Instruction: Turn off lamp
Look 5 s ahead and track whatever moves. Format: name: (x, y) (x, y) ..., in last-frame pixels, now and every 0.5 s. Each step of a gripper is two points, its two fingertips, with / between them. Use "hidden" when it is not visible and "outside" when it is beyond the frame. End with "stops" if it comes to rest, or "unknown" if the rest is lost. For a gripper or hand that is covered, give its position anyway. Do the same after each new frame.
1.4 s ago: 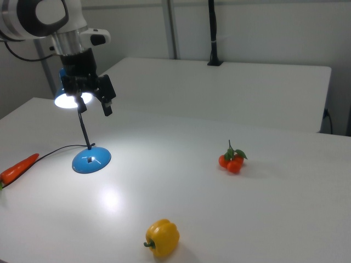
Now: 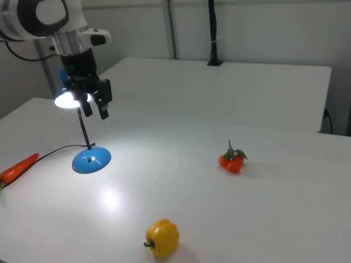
robot gripper: (89, 115)/(104, 118) (92, 117)/(100, 119) (95, 121)/(97, 121) (94, 129)/(96, 129) (94, 138)/(96, 138) (93, 151)/(95, 151) (91, 159)/(93, 159) (90, 160)/(92, 160) (89, 162)/(91, 162) (87, 164)/(90, 164) (85, 167)/(88, 167)

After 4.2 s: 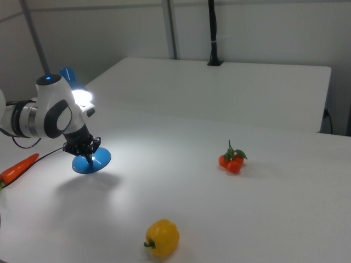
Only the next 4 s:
robot gripper: (89, 162)/(91, 162) (87, 165)/(89, 165) (84, 168)/(87, 168) (83, 170)/(85, 170) (95, 155)/(97, 155) (103, 139)/(106, 139) (102, 121)/(105, 121) (95, 112)/(107, 114) (86, 107)/(111, 112)

